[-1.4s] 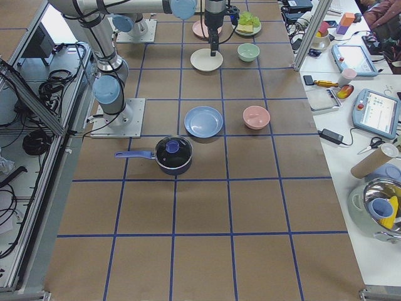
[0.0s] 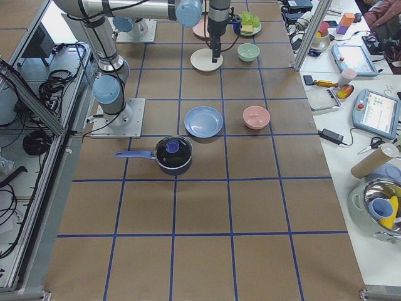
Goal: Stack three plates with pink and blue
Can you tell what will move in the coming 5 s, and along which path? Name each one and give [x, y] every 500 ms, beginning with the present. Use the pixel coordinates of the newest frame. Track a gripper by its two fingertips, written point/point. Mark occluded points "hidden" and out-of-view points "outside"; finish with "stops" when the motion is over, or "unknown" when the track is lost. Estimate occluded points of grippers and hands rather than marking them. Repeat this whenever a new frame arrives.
robot's right gripper: [212, 49]/[214, 61] [218, 79]/[219, 93] [217, 105]/[218, 121] [211, 118]/[214, 133] [209, 123]/[212, 138] [206, 128]/[208, 143] [206, 129]/[207, 144] [206, 130]/[205, 145] [205, 131]/[205, 145] [205, 138]/[205, 141] [205, 138]/[205, 139]

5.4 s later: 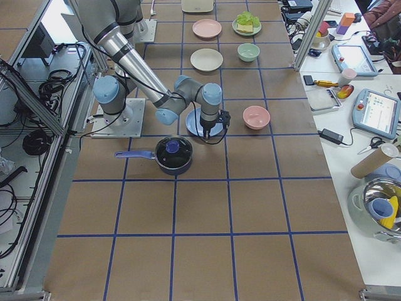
blue plate: [206, 122] [207, 120] [209, 117] [210, 115] [210, 113] [211, 111] [211, 110] [211, 107] [211, 105] stops
pink plate: [207, 28] [207, 28] [207, 28] [207, 28] [207, 29] [207, 29] [208, 28] [210, 32] [212, 37] [210, 47] hidden
robot's left gripper: outside outside/[212, 2] [208, 12]/[209, 21] [203, 27]/[203, 36] [202, 34]/[202, 37] [204, 36]/[204, 38] [206, 35]/[206, 35] [210, 39]/[210, 39] [208, 50]/[208, 51] [207, 53]/[207, 54] [206, 57]/[206, 58]
robot's right gripper: [206, 137]/[206, 138] [208, 134]/[208, 135] [210, 128]/[210, 129] [210, 126]/[210, 127] [210, 124]/[210, 125] [211, 122]/[211, 123] [211, 122]/[211, 122] [212, 118]/[212, 119] [212, 116]/[212, 117] [213, 115]/[213, 116] [212, 112]/[212, 113]

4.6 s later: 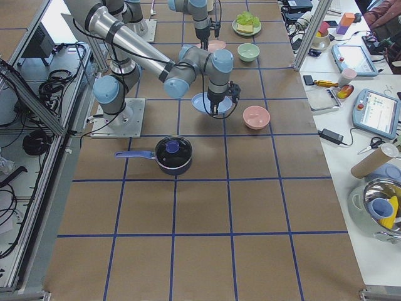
blue plate: [212, 103] [212, 102] [212, 102] [212, 101] [212, 91] [212, 79] [212, 66] [211, 53] [208, 56] stops
pink plate: [210, 48] hidden hidden hidden [207, 59] stops
robot's left gripper: [207, 54]/[207, 54] [206, 58]/[206, 59] [207, 62]/[207, 62] [207, 59]/[206, 64] [212, 41]/[211, 51] [215, 15]/[215, 24] [213, 3]/[213, 12] outside/[215, 8] outside/[215, 6] outside/[215, 5] outside/[214, 3]
robot's right gripper: [213, 115]/[213, 115] [212, 112]/[212, 113] [212, 112]/[212, 113] [212, 112]/[212, 113] [212, 106]/[212, 107] [211, 83]/[211, 83] [208, 64]/[208, 64] [211, 62]/[211, 63] [208, 64]/[208, 64] [208, 63]/[207, 67] [214, 56]/[214, 69]

